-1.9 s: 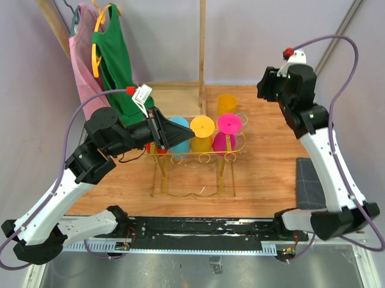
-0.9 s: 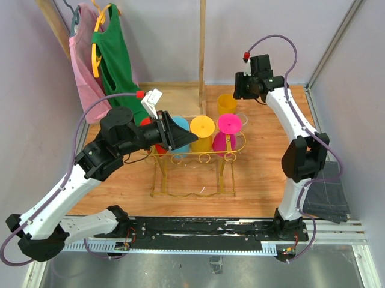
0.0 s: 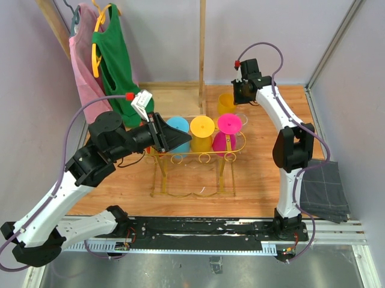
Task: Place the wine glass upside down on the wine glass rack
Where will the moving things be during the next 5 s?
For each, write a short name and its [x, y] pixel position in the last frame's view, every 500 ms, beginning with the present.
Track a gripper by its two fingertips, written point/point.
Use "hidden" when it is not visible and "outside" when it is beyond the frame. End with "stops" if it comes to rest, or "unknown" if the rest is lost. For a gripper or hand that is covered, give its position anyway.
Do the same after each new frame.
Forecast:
yellow plastic wine glass: [227, 105] [232, 104] [244, 96] [260, 96] [253, 110] [231, 118] [228, 117] [235, 109] [240, 103] [241, 96] [239, 90]
robot's left gripper: [188, 135]/[191, 136] [187, 135]/[190, 137] [184, 140]/[188, 141] [181, 143]/[184, 144] [178, 144]/[181, 146] [179, 143]/[180, 146] [170, 139]/[171, 143] [169, 144]/[169, 148] [185, 139]/[185, 142] [184, 122]/[183, 126] [177, 110]/[175, 113]
robot's right gripper: [235, 104]/[236, 104] [241, 102]/[242, 102] [258, 86]/[259, 86] [280, 98]/[280, 98] [274, 112]/[274, 111] [244, 109]/[244, 108] [243, 107]/[243, 107] [253, 94]/[252, 94] [250, 92]/[249, 91] [255, 83]/[254, 83] [251, 81]/[251, 80]

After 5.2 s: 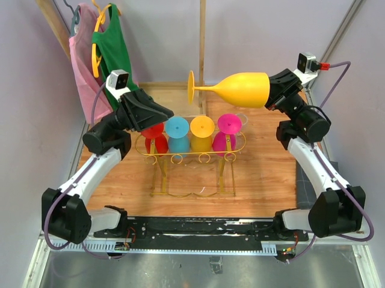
yellow plastic wine glass: [236, 90] [224, 102] [198, 110] [189, 111] [182, 117] [168, 134] [173, 137] [169, 147] [170, 157] [166, 175] [162, 187]
robot's left gripper: [172, 113]/[167, 115] [163, 112]/[153, 115] [156, 116]/[145, 119] [146, 123]/[146, 123] [139, 127]/[139, 127] [122, 154]/[121, 154] [138, 145]/[137, 145] [143, 148]/[142, 148] [155, 152]/[155, 152] [152, 169]/[152, 169] [154, 180]/[154, 180]
robot's right gripper: [245, 82]/[245, 81] [231, 90]/[231, 90] [206, 98]/[206, 97] [197, 98]/[196, 97] [205, 102]/[199, 95] [226, 105]/[222, 96] [232, 112]/[232, 102] [240, 115]/[244, 105] [247, 116]/[253, 108] [243, 115]/[250, 107] [244, 114]/[251, 106]

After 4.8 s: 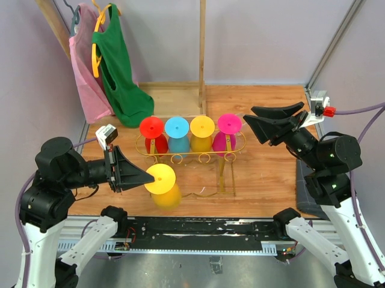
yellow plastic wine glass: [164, 187] [160, 188] [154, 178] [151, 173] [151, 169] [153, 164] [155, 164] [156, 168] [153, 170] [150, 168] [155, 170]
robot's left gripper: [155, 177]/[155, 177] [155, 179]/[155, 178] [150, 169]/[151, 169] [148, 162]/[148, 162] [146, 159]/[147, 159] [148, 153]/[148, 153] [152, 153]/[152, 153] [152, 158]/[153, 154] [149, 158]/[150, 155] [145, 155]/[145, 155] [144, 155]/[146, 151]

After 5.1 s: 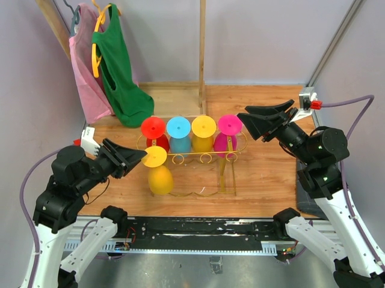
clear wine glass: [239, 122] [239, 122] [239, 122] [239, 122] [239, 122] [239, 122] [239, 122] [240, 121] [247, 116] [266, 99] [256, 82]
robot's left gripper: [143, 156]/[146, 151] [136, 158]/[141, 151] [128, 156]/[134, 151] [122, 159]/[127, 157] [121, 160]/[127, 158] [122, 161]/[128, 158] [123, 161]/[129, 158] [124, 161]/[130, 159] [125, 161]/[131, 159] [124, 158]/[130, 156] [134, 150]/[138, 147]
robot's right gripper: [239, 113]/[246, 106] [240, 113]/[248, 107] [252, 103]/[264, 100] [250, 87]/[263, 87] [246, 105]/[257, 105] [245, 116]/[254, 116] [244, 121]/[248, 121] [245, 121]/[246, 121] [257, 115]/[258, 115] [280, 102]/[281, 102] [277, 88]/[278, 88]

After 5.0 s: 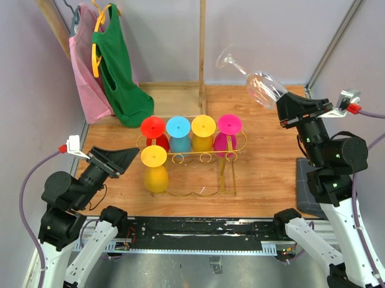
clear wine glass: [256, 82] [236, 92] [218, 104] [203, 117] [187, 119] [183, 121] [180, 123] [172, 125] [167, 127] [168, 125] [174, 120]
robot's left gripper: [134, 149]/[138, 146] [149, 127]/[150, 126] [156, 117]/[150, 118] [155, 122]/[143, 125] [148, 131]/[138, 135] [144, 133]/[140, 134] [142, 135]/[138, 136] [138, 136]/[136, 136] [135, 135]/[134, 135] [139, 131]/[138, 132] [147, 121]/[146, 121]
robot's right gripper: [275, 88]/[276, 87] [240, 91]/[240, 90] [233, 93]/[232, 92] [216, 104]/[215, 103] [200, 106]/[199, 105] [194, 107]/[194, 106] [193, 109]/[192, 107] [194, 112]/[189, 102] [207, 103]/[205, 92] [225, 98]/[229, 87] [252, 97]/[264, 91]

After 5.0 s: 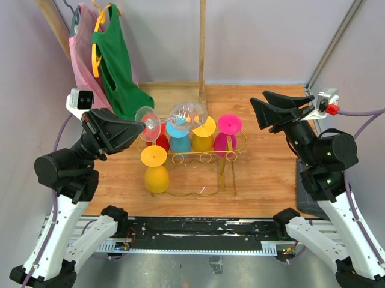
clear wine glass: [173, 120] [185, 116] [211, 105] [236, 121] [242, 139] [238, 157] [238, 169] [231, 172] [230, 169] [230, 164] [230, 161]
robot's left gripper: [146, 122]/[145, 122] [158, 115]/[157, 115] [189, 100]/[189, 99] [222, 113]/[221, 113] [226, 133]/[226, 132] [228, 150]/[228, 149] [225, 163]/[225, 162] [225, 166]/[225, 165] [224, 159]/[224, 159] [227, 155]/[227, 154] [227, 153]/[227, 152]
robot's right gripper: [252, 97]/[263, 90] [260, 100]/[272, 97] [277, 105]/[291, 105] [285, 109]/[300, 112] [280, 108]/[295, 111] [284, 107]/[298, 112] stops

